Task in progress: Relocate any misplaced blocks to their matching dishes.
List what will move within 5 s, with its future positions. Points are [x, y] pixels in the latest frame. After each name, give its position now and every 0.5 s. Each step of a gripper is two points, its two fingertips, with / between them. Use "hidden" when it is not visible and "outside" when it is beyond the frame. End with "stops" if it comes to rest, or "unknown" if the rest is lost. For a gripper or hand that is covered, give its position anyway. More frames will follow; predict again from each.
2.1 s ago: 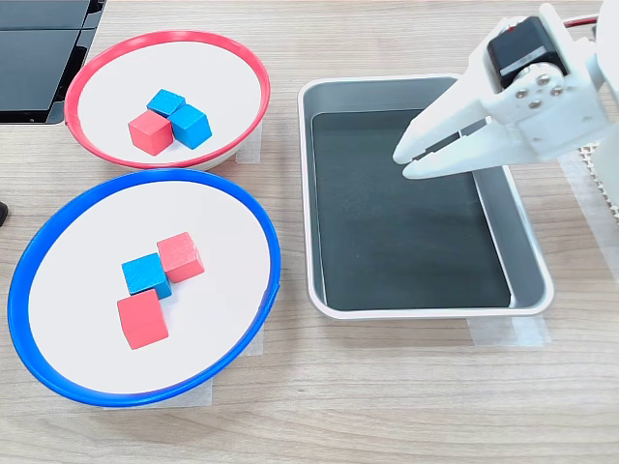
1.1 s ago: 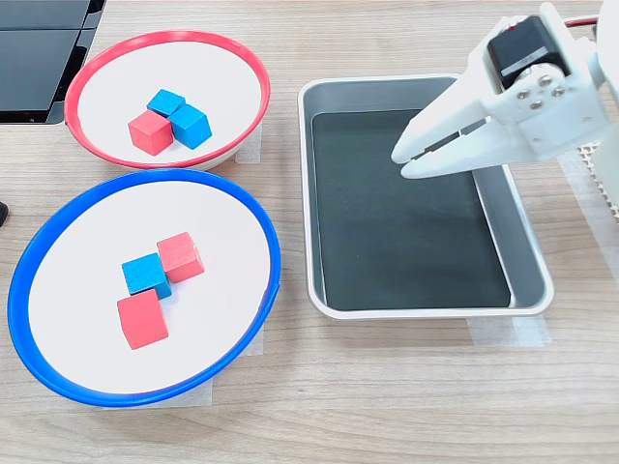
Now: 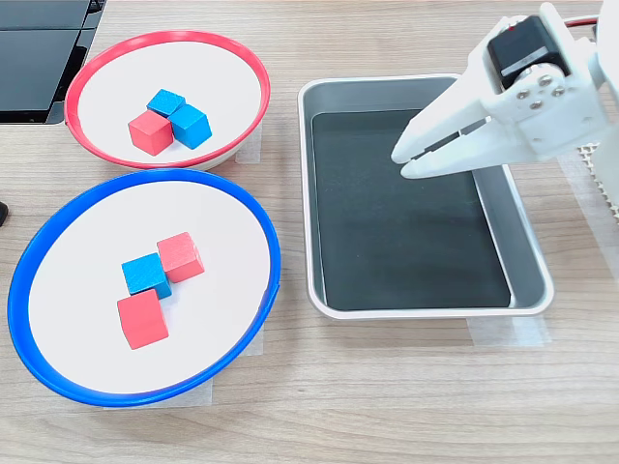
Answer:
blue cube: [191, 126] [191, 126] [191, 126] [191, 126] [191, 126] [191, 126] [194, 122] [199, 118] [203, 116] stops
gripper: [405, 119]/[405, 119] [405, 134]/[415, 144] [325, 50]/[327, 51] [184, 89]/[184, 89] [197, 94]/[210, 85] [184, 98]/[202, 81] [185, 114]/[202, 96] [186, 122]/[198, 106] [187, 115]/[187, 114] [195, 126]/[201, 116] [203, 127]/[210, 114]

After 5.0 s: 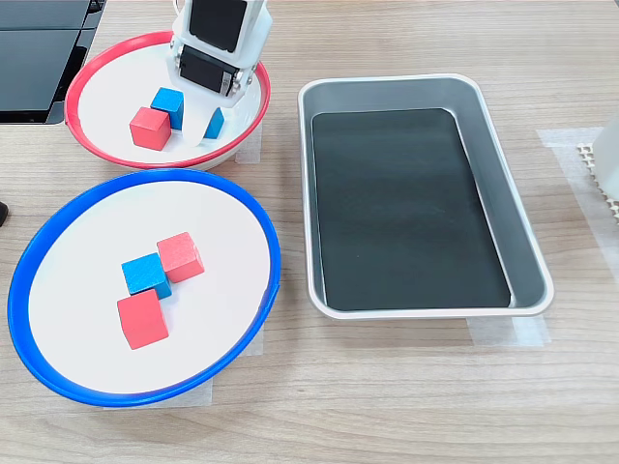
blue cube: [206, 119] [188, 114] [198, 193] [208, 271] [202, 291] [192, 296] [184, 301] [184, 301] [184, 301] [193, 298] [193, 298]
gripper: [203, 127]/[210, 114] [180, 119]/[181, 119] [177, 213]/[178, 213] [208, 274]/[209, 271] [181, 290]/[189, 262] [146, 284]/[150, 252] [95, 297]/[90, 255] [106, 285]/[99, 242] [124, 286]/[117, 244] [138, 305]/[130, 263] [137, 308]/[130, 273]

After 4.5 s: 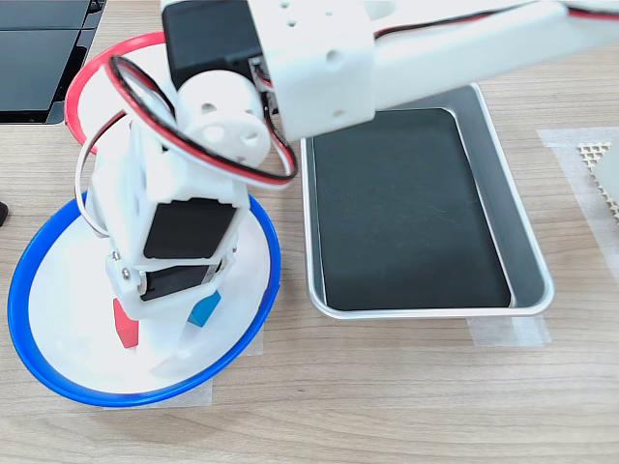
red cube: [137, 320] [134, 318] [129, 315] [121, 282] [143, 170] [181, 133] [188, 139] [181, 142] stops
gripper: [138, 305]/[130, 263] [137, 308]/[130, 273] [145, 315]/[144, 313] [113, 292]/[113, 291] [141, 166]/[141, 165] [174, 125]/[175, 124] [184, 152]/[186, 149] [164, 127]/[179, 108] [180, 57]/[212, 47] [181, 80]/[222, 86] [189, 84]/[221, 91]

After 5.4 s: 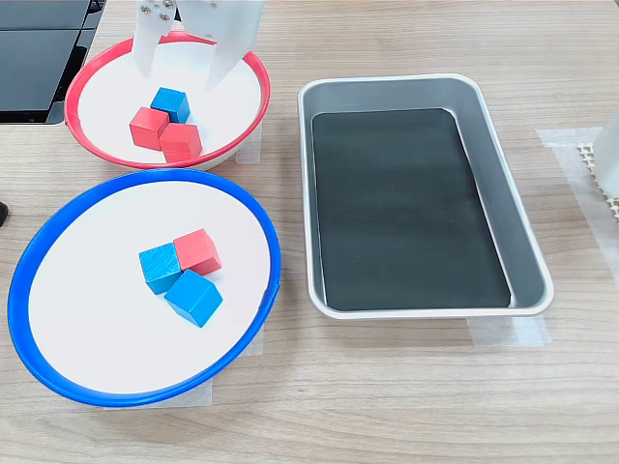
blue cube: [169, 106] [169, 106] [170, 106] [171, 106] [168, 106] [179, 104] [135, 177] [92, 249] [69, 306] [130, 301] [129, 299]
gripper: [180, 81]/[211, 89] [168, 84]/[199, 93] [181, 102]/[209, 110] [179, 106]/[205, 114] [175, 107]/[197, 116] [182, 110]/[190, 113] [160, 84]/[161, 84] [56, 160]/[57, 159] [66, 307]/[67, 305] [102, 289]/[120, 253] [94, 250]/[115, 210]

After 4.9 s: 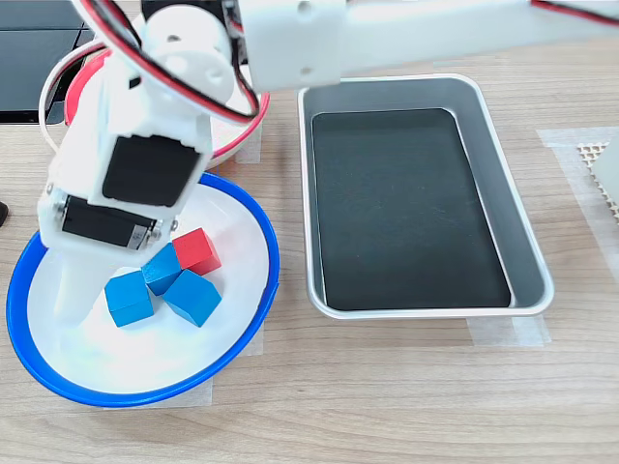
red cube: [197, 252] [197, 252] [197, 252] [197, 252] [197, 252] [197, 252] [195, 250] [188, 244] [182, 240] [184, 184] [189, 90]
gripper: [94, 265]/[116, 224] [133, 208]/[137, 169] [180, 212]/[171, 177] [212, 220]/[199, 188] [200, 214]/[189, 185] [208, 210]/[198, 183] [209, 222]/[197, 194] [203, 236]/[193, 211] [200, 239]/[200, 237] [190, 216]/[189, 215] [181, 104]/[181, 103]

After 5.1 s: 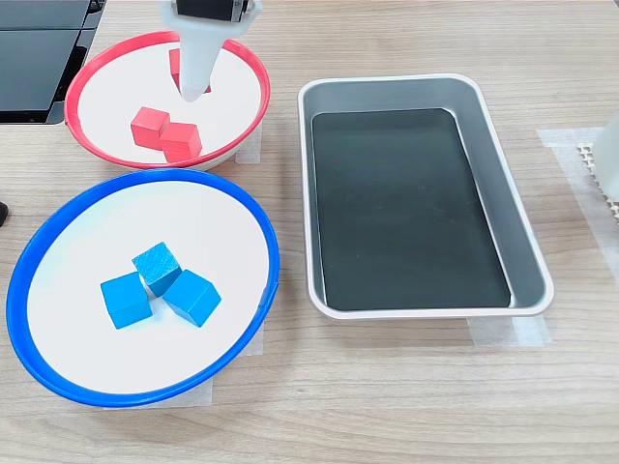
red cube: [190, 72] [190, 91] [178, 100] [182, 106] stops
gripper: [196, 85]/[196, 84] [206, 103]/[206, 103] [182, 107]/[183, 98] [170, 89]/[170, 86] [92, 126]/[92, 126] [36, 57]/[37, 58] outside [373, 24]/[373, 24] [410, 79]/[410, 79] [406, 107]/[407, 107] [402, 108]/[403, 109]

